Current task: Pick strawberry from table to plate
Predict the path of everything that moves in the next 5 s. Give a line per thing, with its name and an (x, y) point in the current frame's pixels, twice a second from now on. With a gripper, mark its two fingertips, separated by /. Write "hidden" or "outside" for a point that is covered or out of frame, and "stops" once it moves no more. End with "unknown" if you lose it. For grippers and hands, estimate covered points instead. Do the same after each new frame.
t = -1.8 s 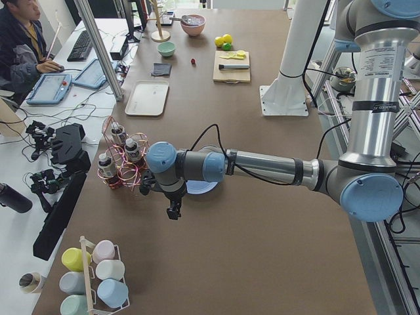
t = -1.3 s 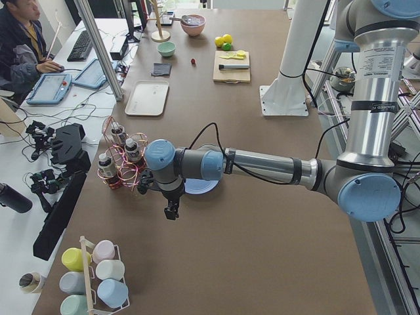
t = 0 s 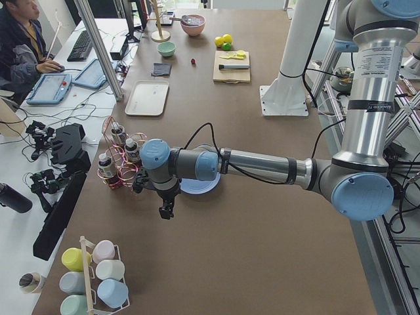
blue plate: (198, 174) (198, 174) (198, 174) (198, 174) (198, 174) (198, 174) (198, 174) (198, 170) (197, 157) (195, 144) (195, 130)
robot's left gripper: (171, 216)/(178, 195) (171, 215)/(178, 194) (171, 215)/(178, 193) (172, 212)/(179, 191) (177, 201)/(182, 182) (184, 199)/(188, 182) (186, 201)/(189, 186) (188, 198)/(189, 190) (188, 192)/(188, 191) (189, 179)/(190, 179) (192, 149)/(192, 148)
robot's right gripper: (205, 9)/(203, 4) (206, 9)/(203, 4) (206, 9)/(203, 4) (206, 9)/(203, 4) (205, 9)/(203, 4) (206, 10)/(203, 5) (206, 10)/(203, 5) (205, 10)/(203, 5) (205, 10)/(202, 5) (202, 13)/(200, 8) (199, 23)/(196, 18)

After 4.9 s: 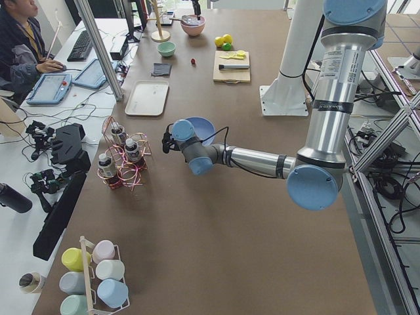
blue plate: (194, 133) (200, 115) (205, 102) (209, 100) (213, 98) (215, 97) (217, 98) stops
red strawberry: (193, 62) (193, 62) (193, 62) (193, 62) (193, 62) (193, 62) (193, 62) (198, 68) (202, 74) (209, 84) (218, 98)
robot's left gripper: (190, 155)/(190, 154) (198, 130)/(198, 129) (204, 116)/(204, 116) (209, 112)/(209, 111) (214, 112)/(214, 112) (216, 113)/(216, 112) (217, 112)/(217, 112) (216, 116)/(216, 107) (205, 128)/(206, 114) (195, 150)/(198, 135) (195, 160)/(198, 144)
robot's right gripper: (199, 21)/(196, 16) (197, 36)/(194, 31) (192, 52)/(190, 46) (192, 60)/(190, 54) (194, 62)/(192, 57) (194, 63)/(193, 60) (193, 63)/(192, 61) (191, 63)/(190, 60) (198, 70)/(198, 68) (214, 88)/(214, 86) (219, 100)/(219, 97)

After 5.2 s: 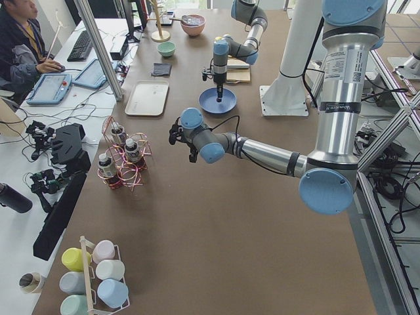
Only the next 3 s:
robot's left gripper: (195, 160)/(198, 144) (195, 163)/(199, 146) (191, 170)/(194, 152) (175, 198)/(182, 178) (166, 214)/(173, 191) (165, 217)/(171, 194) (167, 220)/(172, 197)
robot's right gripper: (219, 102)/(219, 98) (216, 99)/(216, 92) (207, 70)/(206, 63) (200, 44)/(198, 38) (201, 27)/(198, 22) (203, 18)/(200, 12) (202, 14)/(199, 9)

